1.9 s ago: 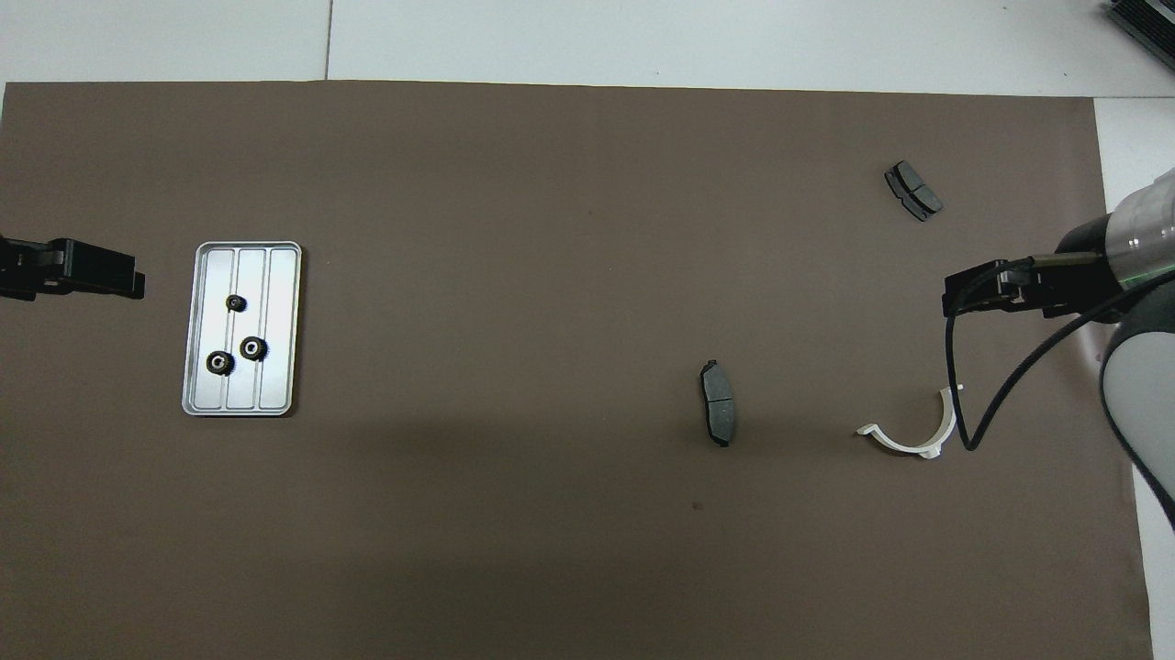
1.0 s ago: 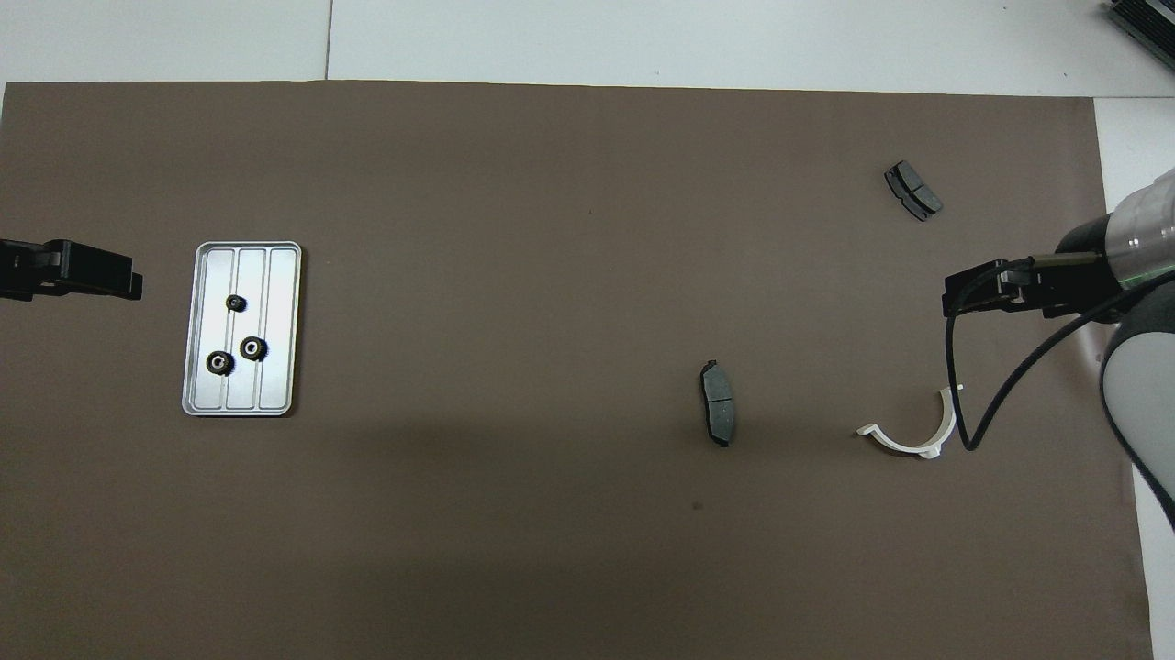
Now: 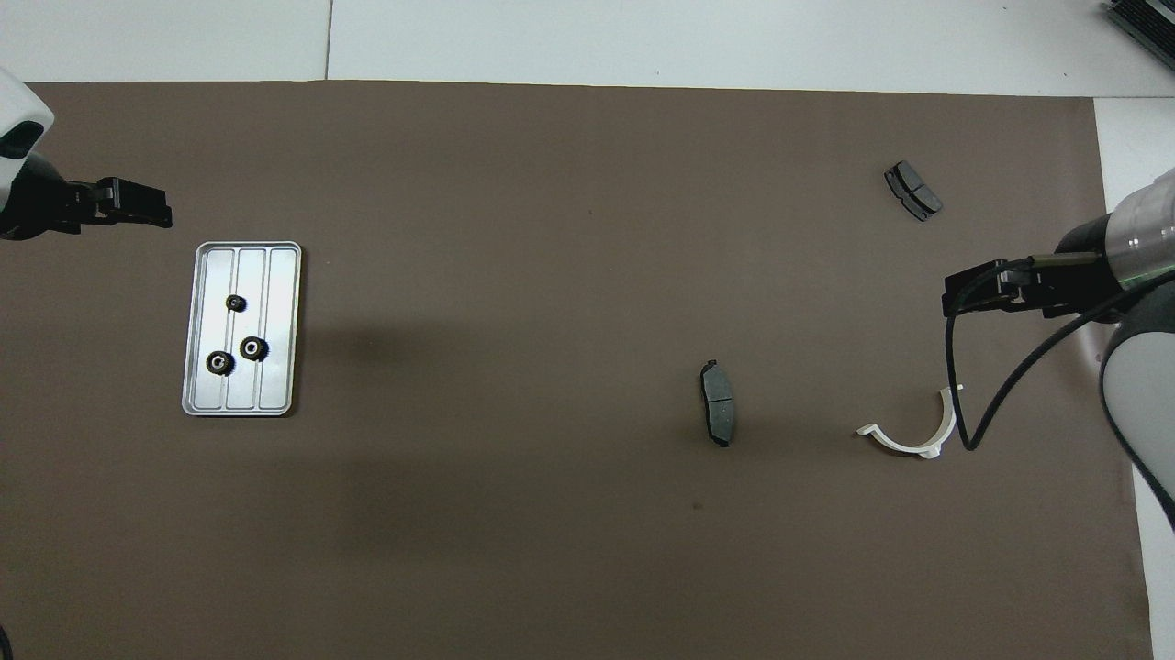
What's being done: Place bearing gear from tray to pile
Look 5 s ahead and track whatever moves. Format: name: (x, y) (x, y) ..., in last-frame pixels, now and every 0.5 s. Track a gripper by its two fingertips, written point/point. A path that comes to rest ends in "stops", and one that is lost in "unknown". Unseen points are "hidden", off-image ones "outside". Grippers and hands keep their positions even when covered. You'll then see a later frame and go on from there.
small black bearing gear: (235, 302) (235, 302) (235, 302) (235, 302) (235, 302) (231, 300) (237, 273) (352, 261) (483, 277) hidden (578, 292)
robot's left gripper: (163, 213)/(77, 220) (223, 265)/(154, 275) (256, 283)/(209, 291) (248, 285)/(214, 292) (249, 289)/(219, 295) (238, 290)/(223, 293) (213, 251)/(195, 253) (363, 242)/(345, 245) (548, 277)/(532, 281) (588, 276)/(571, 282) (574, 262)/(516, 288)

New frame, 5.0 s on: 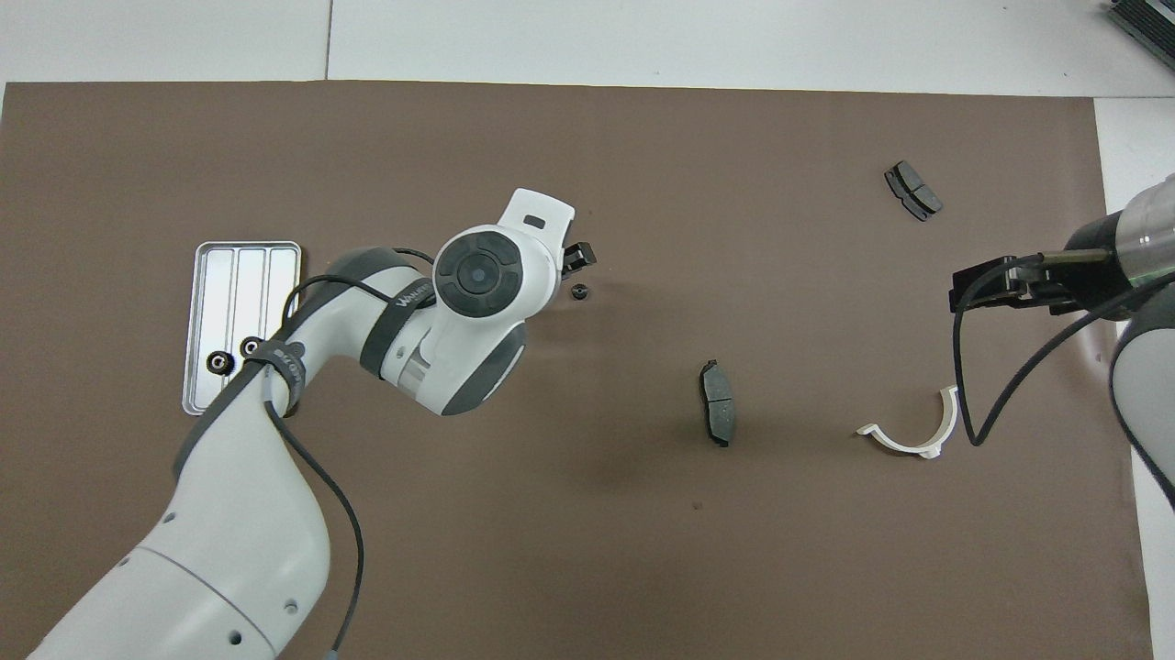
black bearing gear with silver centre: (253, 346) hidden (253, 346) (253, 346) (253, 346) (253, 346) (253, 346) (233, 332) (191, 295) (199, 262) (252, 245)
robot's left gripper: (570, 260)/(512, 287) (388, 217)/(322, 253) (290, 245)/(225, 281) (258, 292)/(203, 327) (264, 320)/(229, 344) (268, 328)/(233, 352) (267, 330)/(238, 350) (249, 328)/(228, 341) (195, 279)/(170, 293) (198, 252)/(171, 266) (267, 226)/(237, 237)
robot's right gripper: (1052, 302)/(958, 301) (968, 253)/(876, 258) (765, 207)/(683, 209) (657, 213)/(585, 213) (619, 242)/(553, 241) (624, 267)/(566, 268) (613, 285)/(565, 286) (598, 294)/(570, 296) (595, 287)/(568, 289) stops

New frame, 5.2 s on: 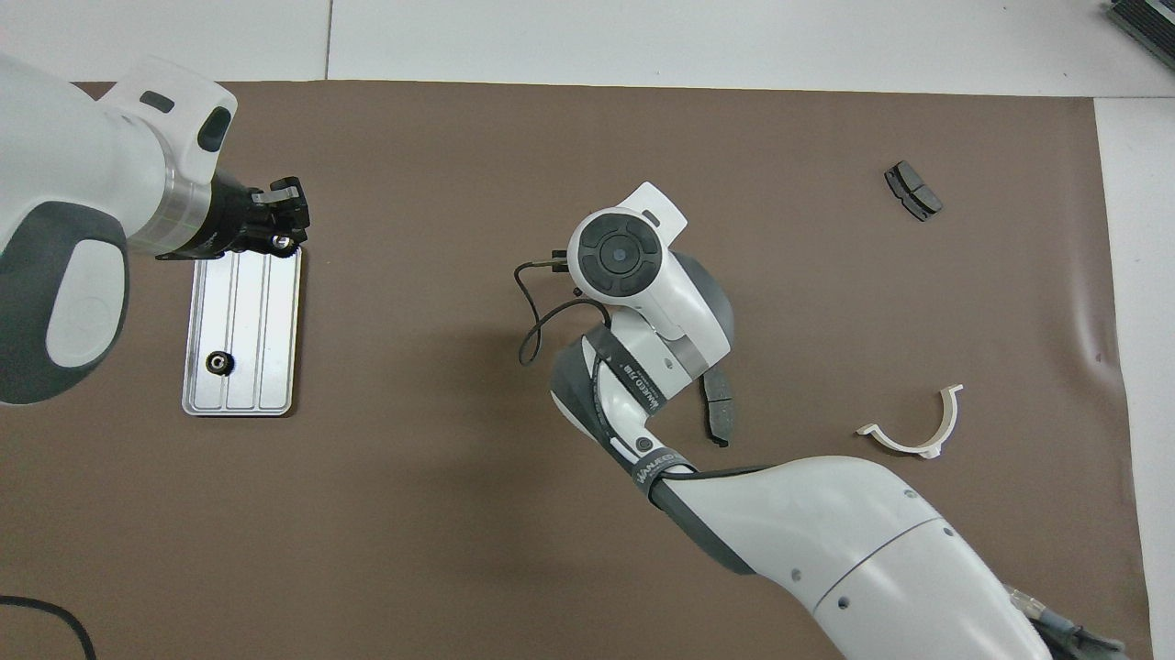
black bearing gear with silver centre: (281, 242) (446, 268) hidden hidden (589, 304) (589, 304) (589, 304) hidden hidden hidden hidden
black bearing gear with silver centre: (218, 363) hidden (218, 363) (218, 363) (218, 363) (218, 363) (218, 363) (218, 363) (218, 363) (214, 344) (240, 302)
robot's left gripper: (296, 229)/(266, 240) (489, 261)/(463, 271) (598, 299)/(576, 306) (606, 283)/(564, 299) (471, 223)/(408, 262) (266, 254)/(193, 282) (238, 314)/(174, 344) (239, 333)/(186, 364) (239, 345)/(197, 369) (231, 348)/(209, 360) (233, 277)/(206, 288)
robot's right gripper: (614, 260)/(597, 260) (737, 205)/(721, 205) (870, 202)/(853, 202) (927, 208)/(910, 207) (919, 217)/(888, 214) (851, 193)/(796, 190) (686, 223)/(630, 221) (615, 280)/(563, 280) (614, 307)/(569, 309) (610, 306)/(578, 307) (612, 301)/(589, 302)

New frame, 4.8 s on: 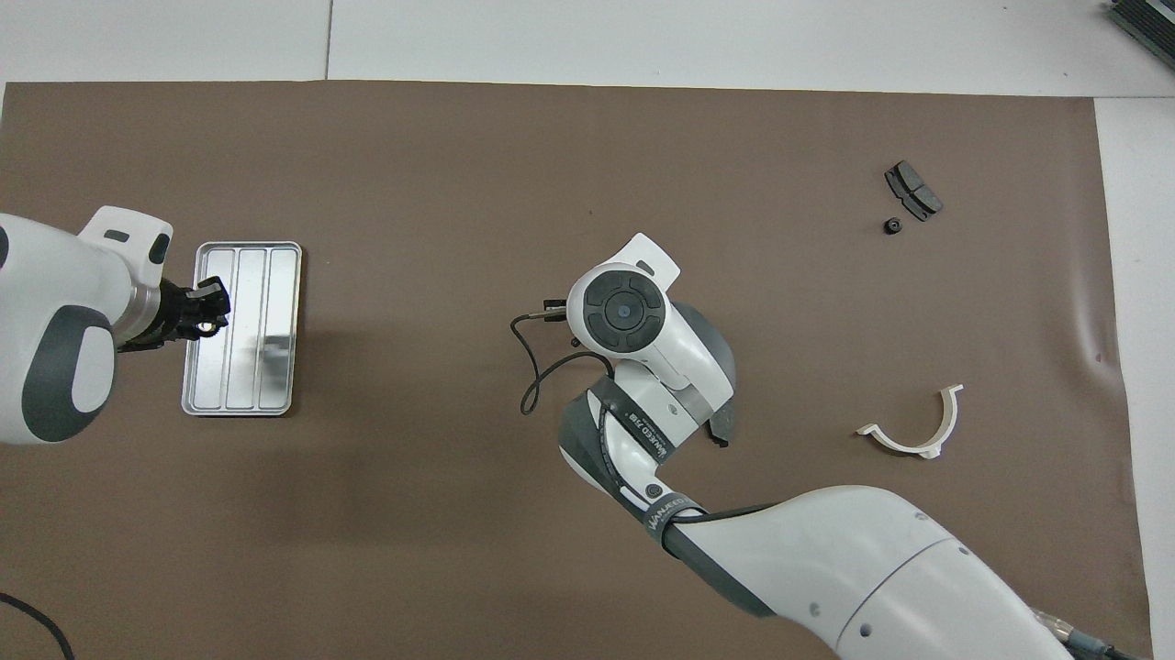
black bearing gear with silver centre: (206, 325) (292, 268) hidden hidden hidden (597, 299) hidden hidden hidden hidden hidden
robot's left gripper: (217, 314)/(193, 326) (310, 259)/(283, 267) (502, 269)/(476, 276) (605, 282)/(582, 289) (614, 292)/(580, 303) (556, 241)/(495, 266) (423, 245)/(350, 259) (338, 250)/(255, 256) (224, 255)/(136, 256) (137, 271)/(39, 265) (124, 312)/(18, 302)
robot's right gripper: (607, 305)/(583, 306) (649, 270)/(625, 270) (796, 206)/(772, 207) (845, 204)/(821, 204) (848, 205)/(804, 206) (755, 214)/(711, 214) (634, 260)/(589, 262) (620, 295)/(579, 299) (614, 296)/(591, 298) (662, 269)/(639, 269) (823, 229)/(798, 229)

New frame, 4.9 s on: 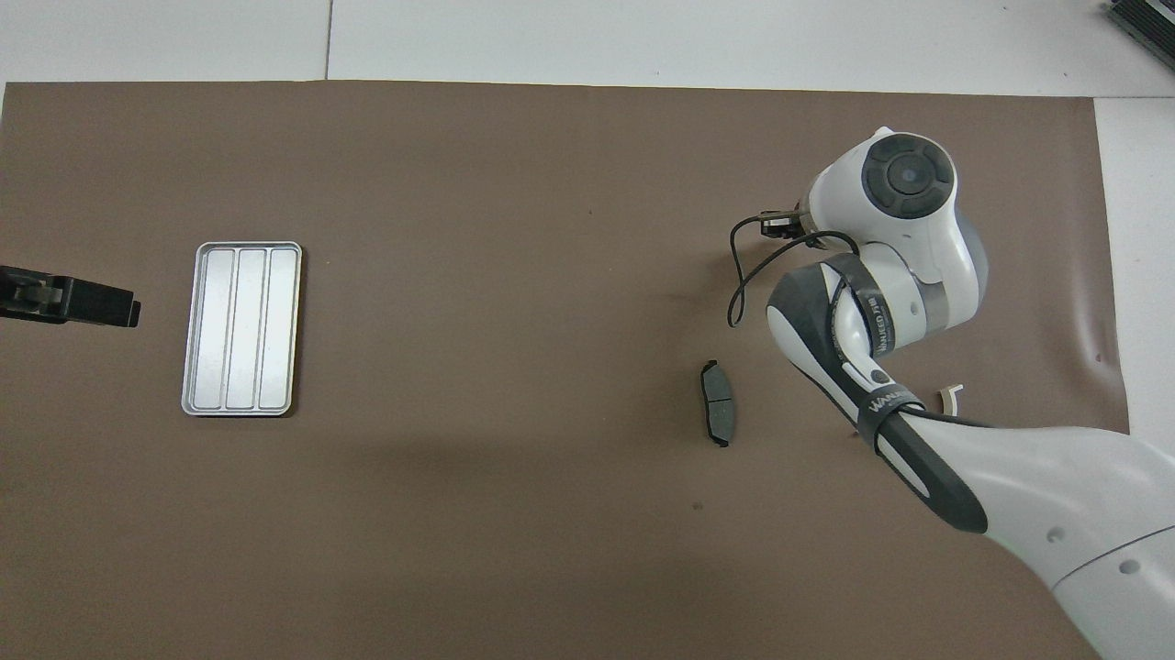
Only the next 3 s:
robot's left gripper: (126, 312)/(20, 301) (122, 320)/(16, 310) (127, 315)/(26, 311) (118, 318)/(16, 311) (106, 321)/(3, 317) stops
robot's right gripper: (809, 228)/(785, 229) (851, 277)/(827, 276) (876, 270)/(829, 268) (966, 236)/(881, 223) (1095, 241)/(991, 237) (1099, 235)/(994, 237) (1093, 238)/(991, 248)

